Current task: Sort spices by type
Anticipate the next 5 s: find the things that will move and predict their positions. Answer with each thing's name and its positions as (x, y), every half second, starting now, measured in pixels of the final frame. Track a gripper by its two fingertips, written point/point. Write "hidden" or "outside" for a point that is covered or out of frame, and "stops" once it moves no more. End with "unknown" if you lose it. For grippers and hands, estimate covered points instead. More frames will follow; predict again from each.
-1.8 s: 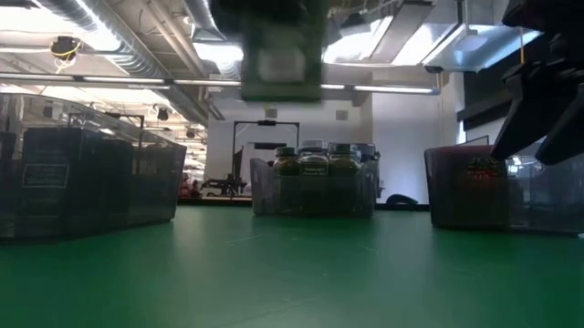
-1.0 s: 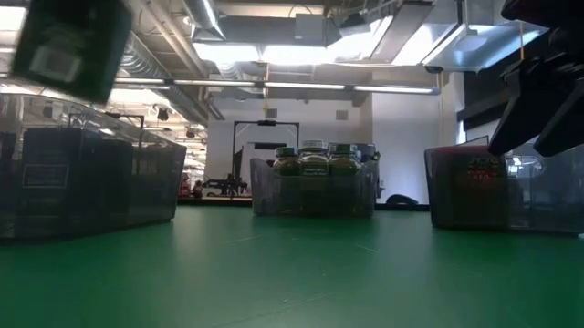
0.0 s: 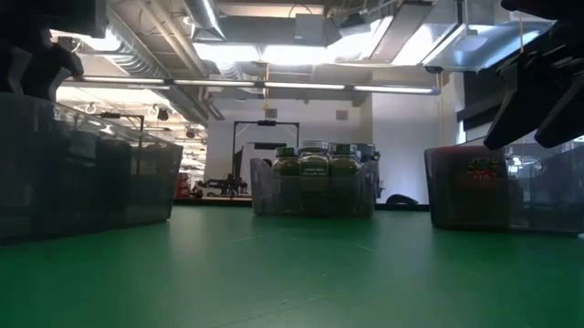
robot's left gripper: (49, 151)/(27, 154) (32, 125)/outside (97, 91)/(73, 67) (120, 80)/(90, 33) (19, 78)/outside outside outside outside outside outside outside
robot's right gripper: (538, 142)/(490, 147) (533, 140)/(487, 145) (520, 137)/(480, 141) (520, 139)/(479, 140) (501, 132)/(469, 132) (478, 122)/(455, 119) (463, 140)/(444, 136) (463, 138)/(444, 135) (465, 138)/(446, 136) (465, 138)/(446, 137) (480, 148)/(456, 146)

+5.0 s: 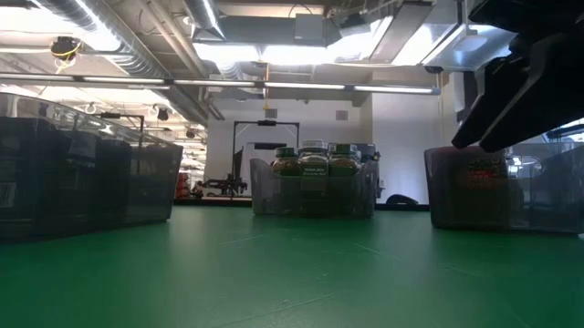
glass spice jar with silver lid: hidden (36, 22) (122, 64) (207, 105) (274, 148) (279, 174) (285, 178) stops
robot's left gripper: outside outside (190, 29)/(191, 8) (244, 74)/(250, 68) (259, 130)/(261, 131) (266, 155)/(267, 158) (260, 134)/(261, 135) (233, 101)/(232, 95) (189, 116)/(189, 105) (186, 133)/(186, 124) (188, 131)/(187, 124)
robot's right gripper: (480, 148)/(456, 146) (486, 147)/(460, 148) (470, 104)/(439, 107) (448, 123)/(426, 111) (435, 140)/(421, 126) (428, 145)/(416, 130) (417, 138)/(408, 125) (404, 141)/(403, 124) (410, 134)/(411, 118) (421, 138)/(427, 125) (438, 158)/(439, 149)

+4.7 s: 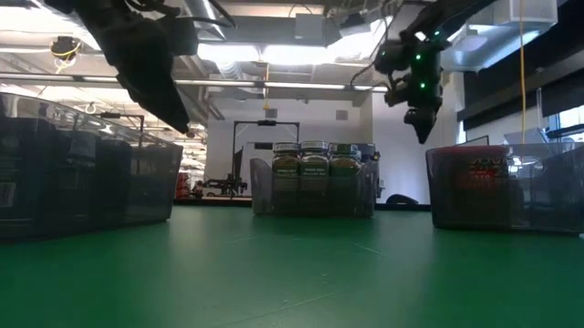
green rectangular spice tin: hidden hidden hidden hidden (431, 170) (407, 130) (379, 89) (374, 95) (385, 153) (377, 179) (371, 182)
robot's left gripper: (187, 132)/(186, 124) (188, 130)/(188, 124) (190, 129)/(190, 122) (191, 129)/(190, 122) (191, 129)/(190, 122) (179, 126)/(172, 115) (161, 116)/(147, 99) (154, 106)/(132, 82) (158, 97)/(134, 71) (161, 93)/(136, 65) (179, 88)/(155, 58)
robot's right gripper: (423, 142)/(428, 130) (441, 168)/(441, 158) (442, 185)/(441, 175) (446, 194)/(444, 187) (439, 177)/(438, 173) (407, 124)/(406, 121) (378, 86)/(376, 87) (368, 65)/(364, 75) (390, 150)/(384, 155) (356, 164)/(352, 169) (359, 95)/(346, 118)

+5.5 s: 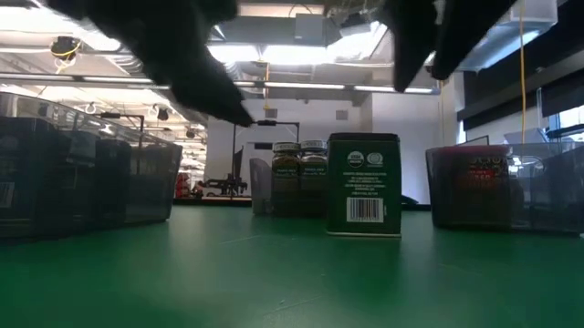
green rectangular spice tin: (364, 185) (364, 185) (364, 185) (365, 185) (355, 139) (277, 69) (227, 55) (196, 78) (165, 101) (156, 112) (153, 120)
robot's left gripper: (250, 124)/(239, 103) (331, 119)/(335, 97) (366, 166)/(382, 156) (373, 169)/(381, 165) (365, 129)/(372, 121) (300, 42)/(302, 28) (218, 30)/(213, 19) (187, 89)/(183, 84) (174, 97)/(168, 93) (168, 104)/(161, 101) (165, 100)/(158, 96)
robot's right gripper: (438, 79)/(402, 91) (521, 111)/(475, 122) (563, 149)/(505, 154) (561, 150)/(503, 153) (559, 149)/(502, 152) (555, 147)/(499, 151) (551, 147)/(497, 150) (542, 140)/(491, 146) (536, 133)/(488, 144) (529, 123)/(483, 139) (524, 124)/(480, 139)

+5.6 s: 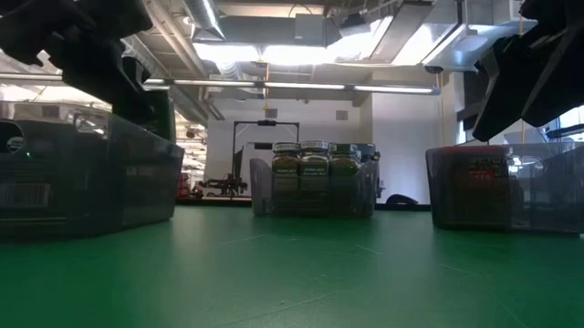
green rectangular spice tin: (22, 175) (44, 175) (54, 175) (47, 176) (40, 176) stops
green rectangular spice tin: (149, 129) (146, 156) (144, 172) (143, 174) (141, 179) stops
robot's left gripper: (158, 120)/(151, 117) (164, 143)/(158, 144) (166, 160)/(160, 163) (162, 162)/(155, 164) (157, 156)/(149, 156) (162, 144)/(151, 140) (182, 88)/(174, 71) (185, 69)/(174, 42) (194, 76)/(191, 56) (205, 87)/(208, 75) (210, 93)/(215, 87)
robot's right gripper: (523, 123)/(479, 139) (523, 123)/(479, 139) (523, 123)/(479, 139) (523, 123)/(479, 139) (518, 123)/(476, 138) (520, 124)/(476, 138) (511, 104)/(468, 127) (403, 92)/(394, 102) (355, 119)/(360, 115) (336, 144)/(344, 139) (315, 164)/(320, 163)

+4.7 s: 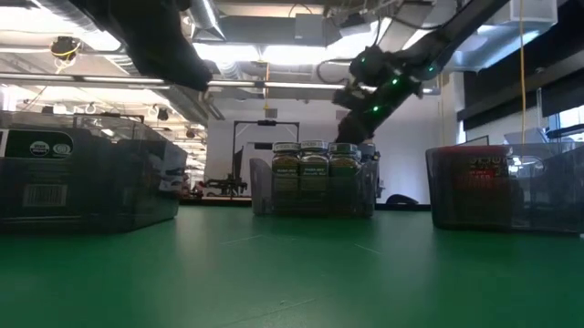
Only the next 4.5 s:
green rectangular spice tin: hidden hidden hidden hidden (290, 107) (276, 82) (250, 131) (238, 166) (233, 179) (233, 179)
robot's left gripper: (208, 89)/(211, 80) (210, 96)/(216, 90) (211, 98)/(217, 93) (211, 97)/(217, 92) (200, 103)/(203, 93) (189, 94)/(185, 74) (188, 98)/(178, 70) (199, 98)/(185, 67) (219, 120)/(210, 86) (237, 154)/(233, 138)
robot's right gripper: (328, 155)/(335, 151) (313, 172)/(317, 170) (310, 181)/(313, 179) (312, 156)/(314, 153) (294, 97)/(294, 97) (282, 65)/(279, 72) (261, 109)/(260, 114) (243, 156)/(244, 158) (251, 142)/(253, 151) (275, 165)/(272, 169)

